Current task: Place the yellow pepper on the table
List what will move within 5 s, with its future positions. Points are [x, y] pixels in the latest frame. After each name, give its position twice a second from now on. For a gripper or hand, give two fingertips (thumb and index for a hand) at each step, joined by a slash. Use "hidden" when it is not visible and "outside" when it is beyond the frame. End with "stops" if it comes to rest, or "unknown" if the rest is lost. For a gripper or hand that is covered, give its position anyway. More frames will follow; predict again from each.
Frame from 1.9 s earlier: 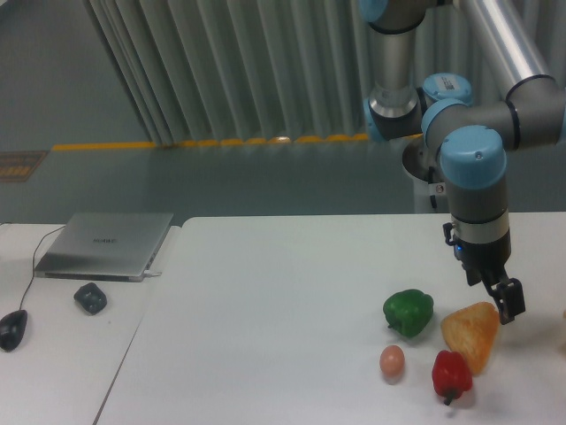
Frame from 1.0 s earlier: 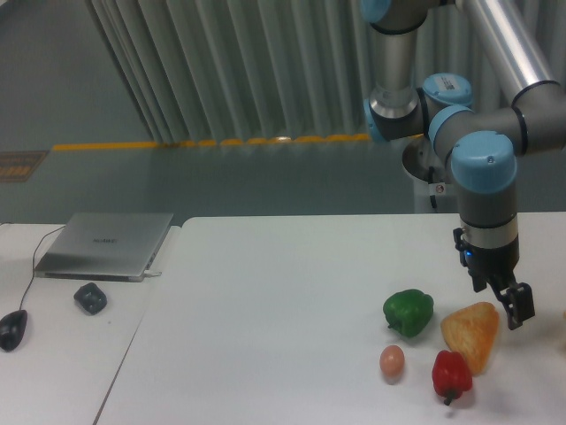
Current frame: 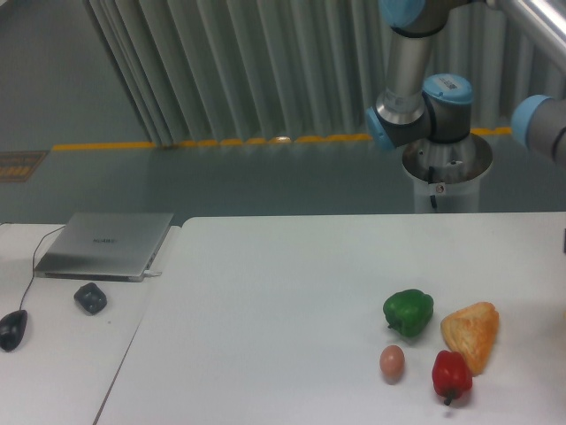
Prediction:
black computer mouse: [11, 330] [11, 330] [11, 330] [11, 330] [11, 330] [11, 330] [11, 330] [11, 330] [11, 332] [7, 337] [4, 344]
human hand: outside outside outside outside outside outside outside [0, 322]/[11, 308] [0, 325]/[11, 311] [0, 331]/[10, 318] [0, 339]/[9, 327]

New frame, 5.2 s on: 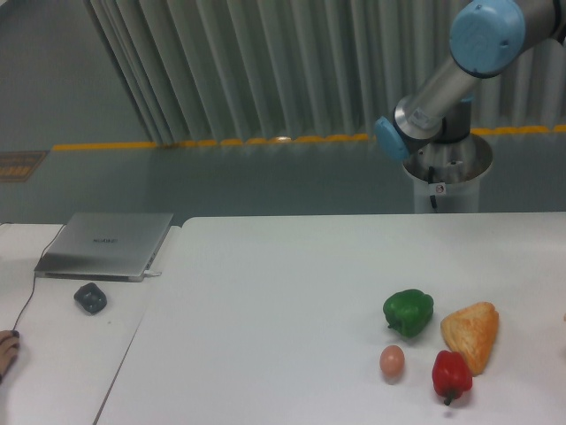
yellow bell pepper: hidden hidden hidden hidden hidden hidden [528, 356] [521, 357] [514, 359] stops
gripper: outside outside outside outside outside outside/[543, 330] [553, 361]/[526, 349] [537, 363]/[510, 351] [532, 365]/[500, 351] [542, 368]/[490, 344] [552, 368]/[500, 342]

